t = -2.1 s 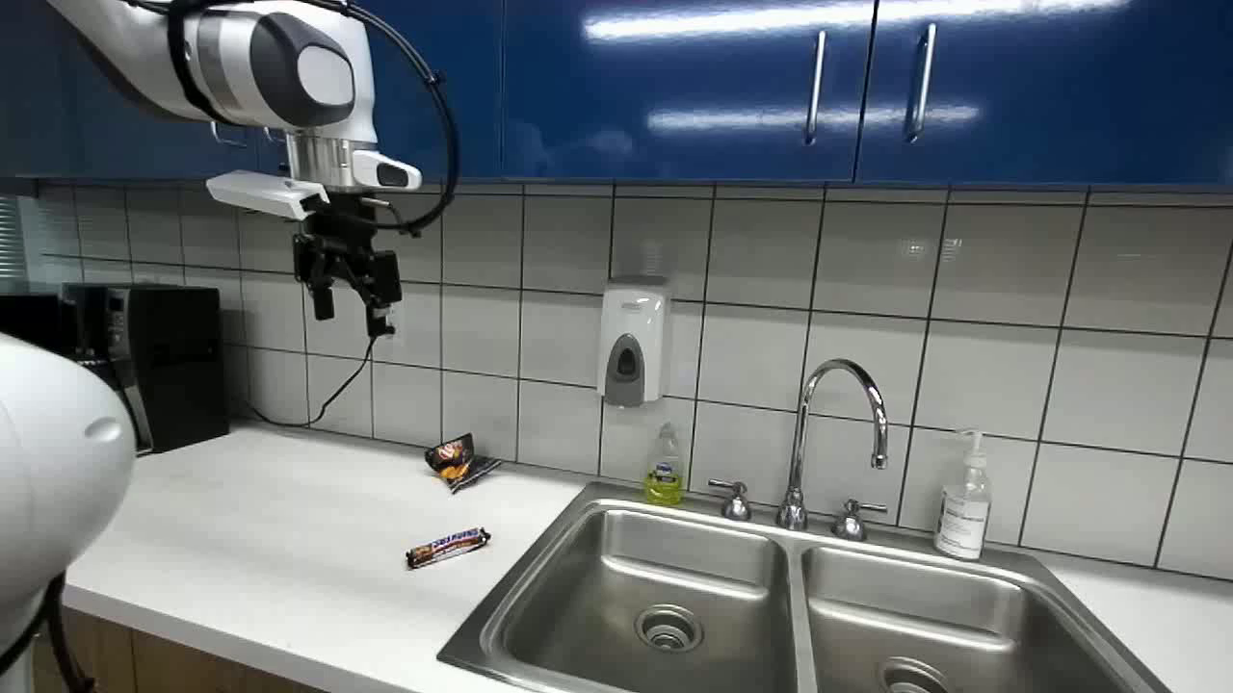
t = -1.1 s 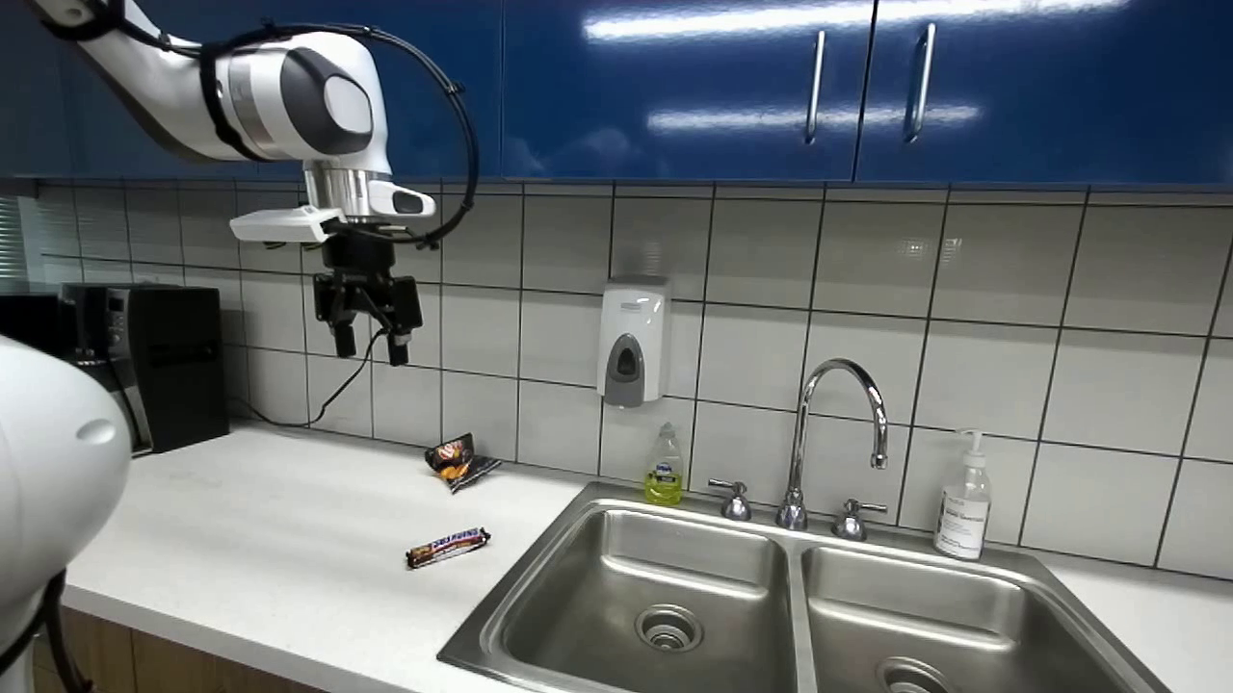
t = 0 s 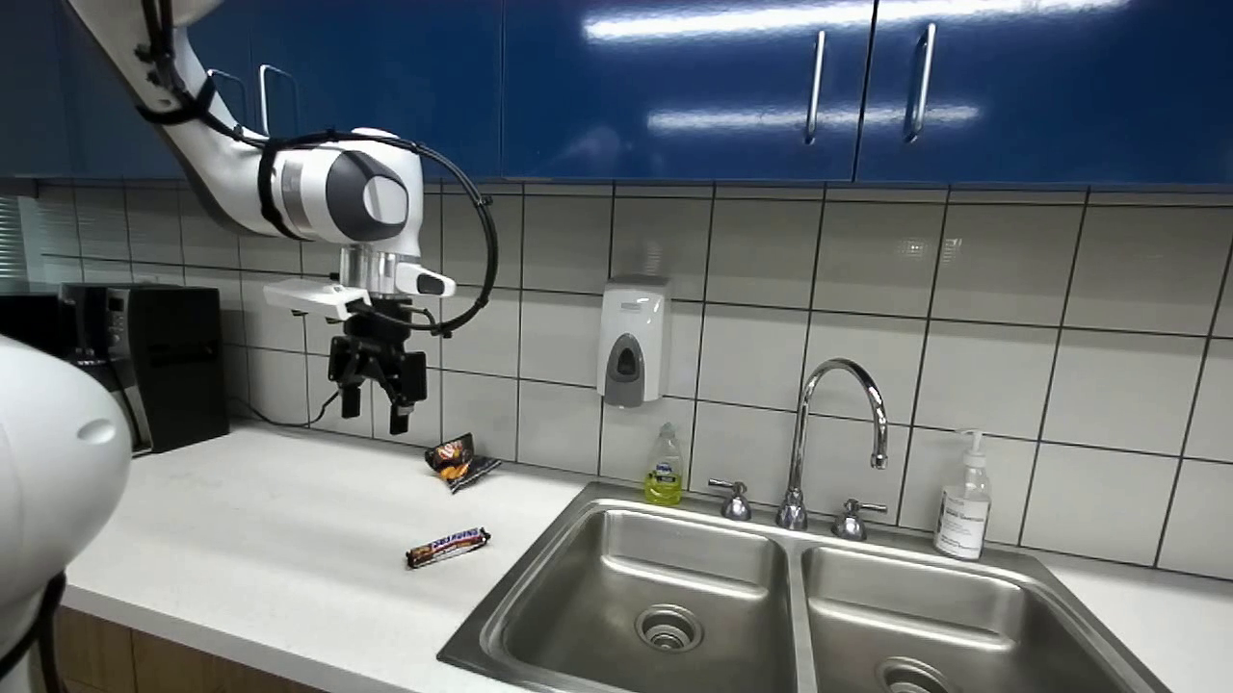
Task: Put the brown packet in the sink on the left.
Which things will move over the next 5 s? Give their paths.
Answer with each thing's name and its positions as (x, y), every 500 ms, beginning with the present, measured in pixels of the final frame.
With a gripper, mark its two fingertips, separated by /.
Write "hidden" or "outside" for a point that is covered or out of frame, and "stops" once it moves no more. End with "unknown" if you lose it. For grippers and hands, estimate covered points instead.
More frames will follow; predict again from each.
gripper: (400, 432)/(352, 418) (403, 467)/(353, 452) (407, 510)/(358, 494) (418, 528)/(372, 510) (436, 530)/(391, 514) (436, 531)/(392, 514) (453, 527)/(419, 507) (451, 535)/(424, 515) (449, 545)/(425, 524) (451, 553)/(427, 533) (458, 556)/(435, 535)

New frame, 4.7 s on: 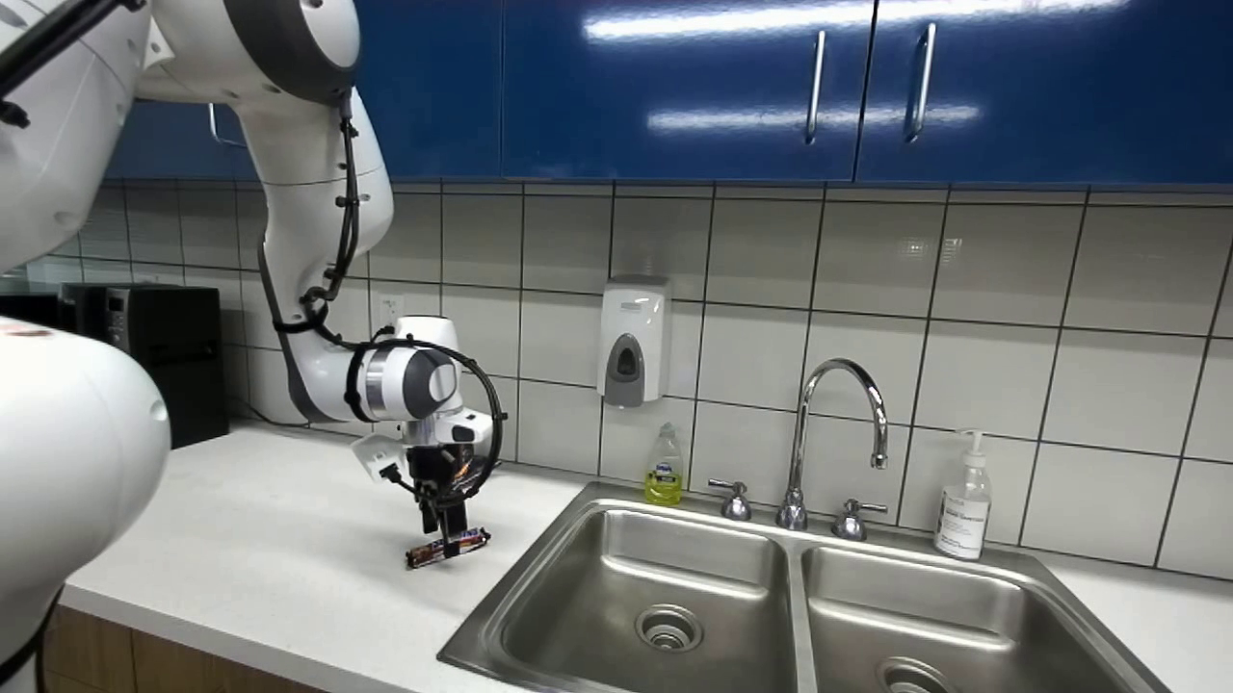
brown candy bar packet: (447, 549) (447, 549) (449, 550) (451, 550) (452, 542) (451, 511) (449, 493) (481, 491) (524, 501) (563, 520) (592, 556)
gripper: (453, 554)/(429, 533) (460, 557)/(436, 536) (459, 560)/(443, 545) (454, 556)/(450, 552) (456, 551)/(451, 547) (458, 512)/(453, 509) (448, 496)/(440, 493) (484, 496)/(475, 493) (532, 501)/(523, 498) (569, 525)/(560, 521) (599, 560)/(591, 554)

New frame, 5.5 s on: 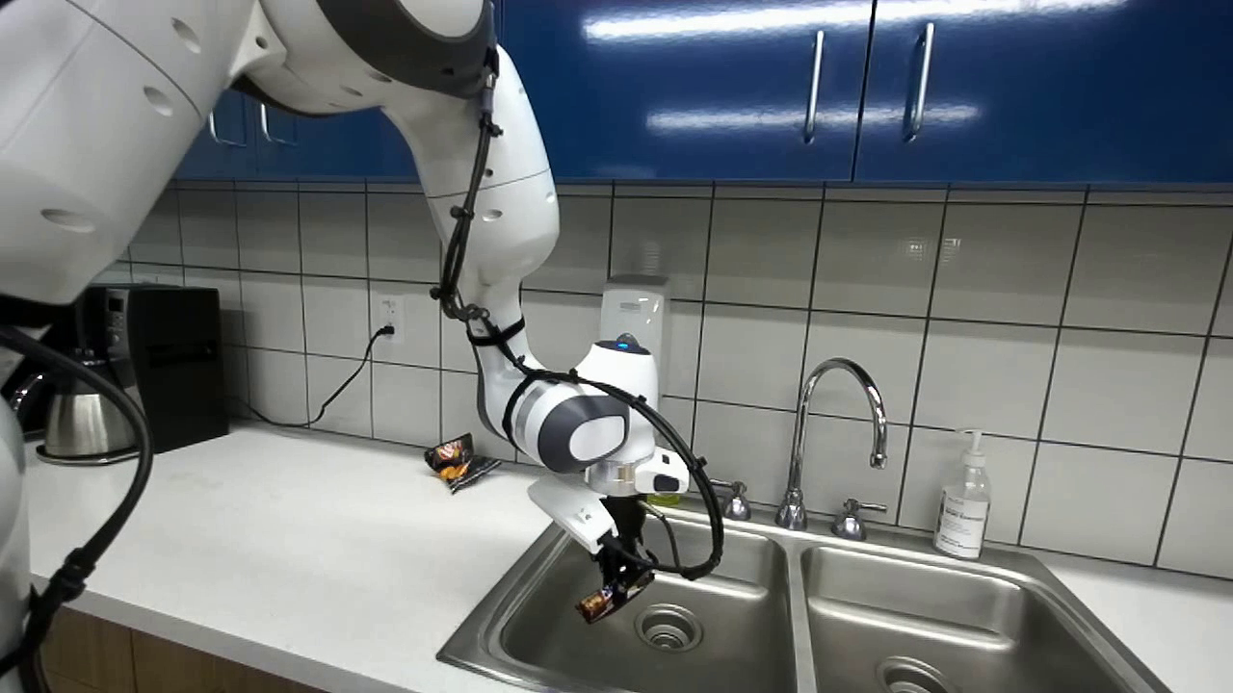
brown candy bar packet: (613, 597) (613, 635) (612, 664) (615, 677) stops
gripper: (618, 601)/(610, 595) (618, 644)/(610, 637) (613, 680)/(605, 673) (614, 689)/(606, 681) (628, 685)/(597, 659) (635, 651)/(593, 619) (649, 621)/(608, 591) (652, 593)/(610, 567) (644, 573)/(598, 551) (608, 571)/(558, 551) (554, 555)/(500, 537)

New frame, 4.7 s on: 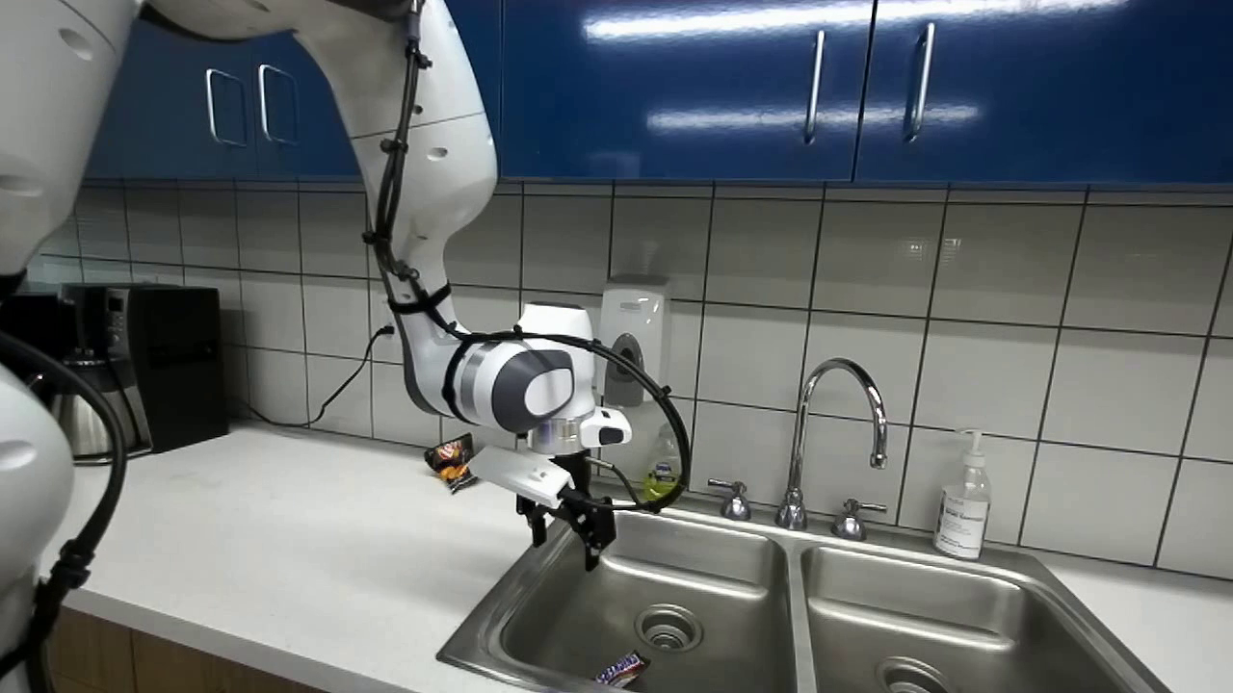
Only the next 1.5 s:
gripper: (592, 567)/(541, 547) (537, 549)/(481, 532) (502, 536)/(443, 519) (484, 520)/(422, 504)

